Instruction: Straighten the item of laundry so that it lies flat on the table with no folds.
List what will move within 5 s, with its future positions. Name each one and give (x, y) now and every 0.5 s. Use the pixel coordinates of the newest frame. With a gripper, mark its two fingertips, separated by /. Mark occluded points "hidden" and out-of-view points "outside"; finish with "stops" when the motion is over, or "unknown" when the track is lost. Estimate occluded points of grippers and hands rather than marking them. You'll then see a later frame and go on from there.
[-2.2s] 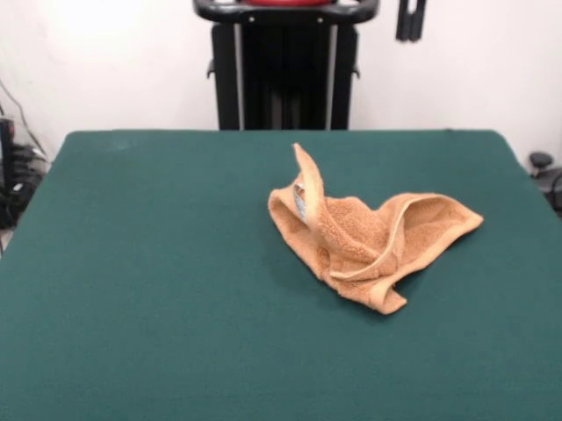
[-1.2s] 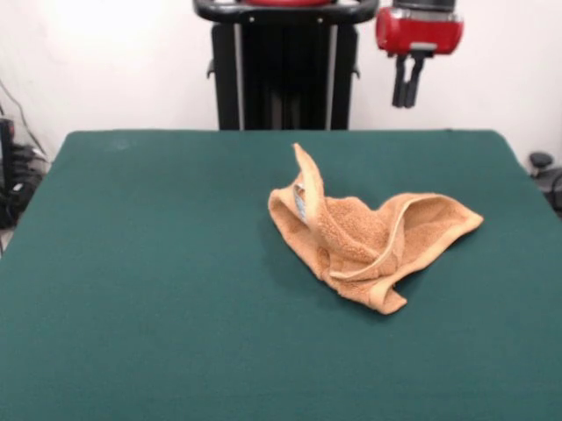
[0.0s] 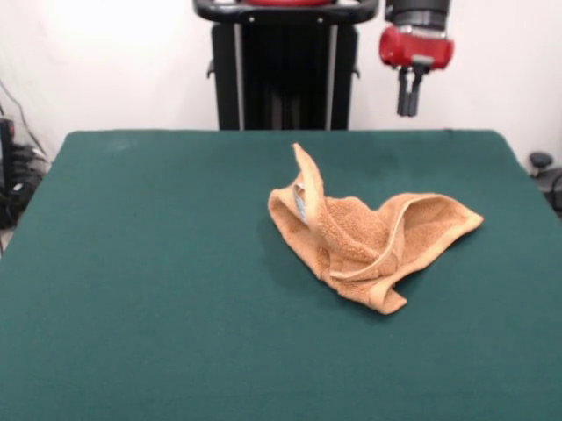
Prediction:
gripper: (411, 115)/(411, 115) (384, 132)/(384, 132) (377, 136)/(377, 136) (381, 131)/(381, 131) (403, 68)/(403, 68) (431, 34)/(431, 34) (420, 28)/(420, 28) (430, 35)/(430, 35) (445, 48)/(445, 48) (441, 82)/(441, 82) (427, 155)/(427, 155)

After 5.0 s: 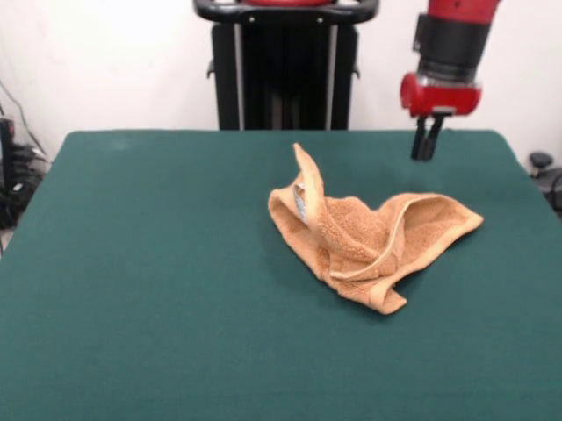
orange towel: (369, 235) (369, 235) (369, 235) (369, 235) (369, 235) (369, 235) (369, 235) (367, 238) (366, 241) (368, 246) (372, 248)
gripper: (427, 155)/(427, 155) (406, 173)/(406, 173) (400, 174)/(400, 174) (398, 174)/(398, 174) (409, 178)/(385, 176) (408, 181)/(383, 178) (416, 195)/(390, 192) (414, 218)/(386, 214) (410, 232)/(381, 228) (407, 238)/(393, 236) (413, 239)/(412, 239)

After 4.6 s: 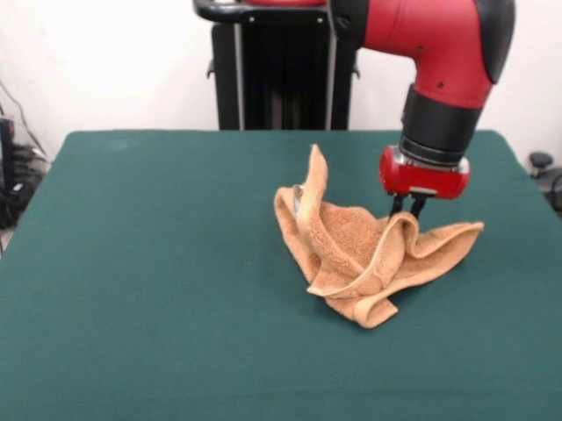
orange towel: (368, 247) (374, 249) (376, 249) (378, 250) (378, 252) (377, 254) stops
gripper: (402, 239)/(400, 239) (414, 239)/(413, 239) (415, 238)/(414, 238) (416, 238)/(416, 238) (445, 231)/(413, 227) (452, 229)/(419, 225) (432, 238)/(398, 233) (386, 265)/(350, 258) (368, 293)/(329, 285) (389, 312)/(351, 305) (392, 332)/(355, 326)

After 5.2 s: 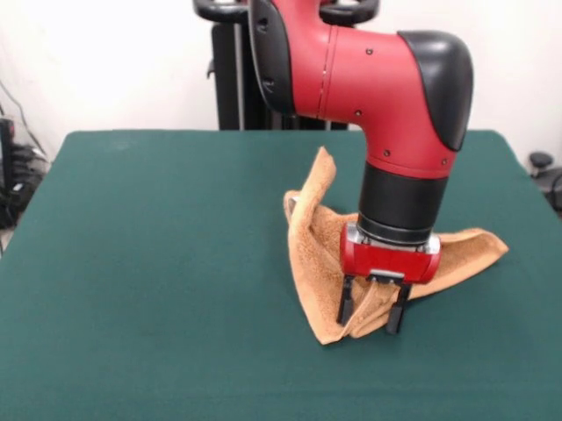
gripper: (391, 333)/(355, 327) (390, 334)/(354, 329) (390, 335)/(354, 329) (393, 327)/(356, 321) (391, 307)/(351, 301) (362, 308)/(321, 302) (358, 308)/(317, 302) (362, 307)/(322, 302) (384, 307)/(344, 302) (374, 316)/(337, 312) (373, 332)/(336, 328)

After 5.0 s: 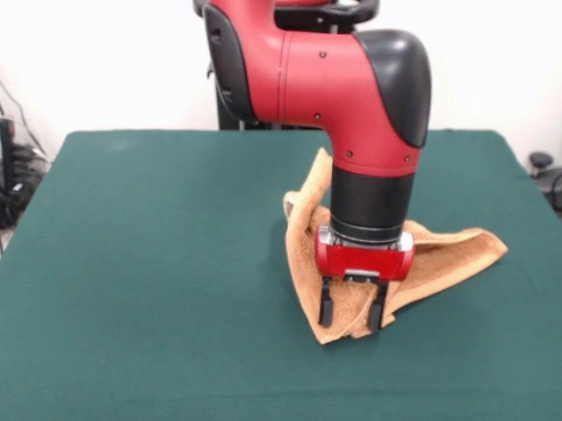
orange towel: (374, 259) (371, 264) (371, 265) (371, 264) (372, 252) (375, 222) (382, 197) (390, 181) (399, 175) (398, 170) (409, 149)
gripper: (373, 331)/(336, 328) (370, 339)/(343, 337) (359, 340)/(354, 340) (359, 340)/(355, 339) (370, 325)/(365, 324) (398, 264)/(393, 264) (416, 216)/(411, 216) (424, 182)/(419, 182) (428, 168)/(424, 168) (422, 162)/(417, 162) (421, 121)/(417, 120)

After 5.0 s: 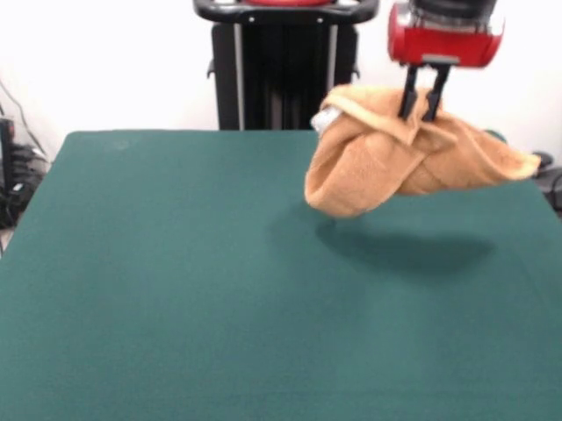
orange towel: (409, 149) (429, 93) (434, 77) (430, 78) (380, 85) (333, 89) (324, 89) (319, 139) (318, 251) stops
gripper: (421, 121)/(417, 120) (438, 48)/(433, 47) (442, 30)/(437, 29) (438, 32)/(433, 31) (372, 40)/(367, 39) (307, 44)/(303, 43) (300, 46)/(296, 45) (310, 68)/(299, 65) (337, 56)/(299, 48) (336, 59)/(298, 51) (336, 131)/(298, 123)

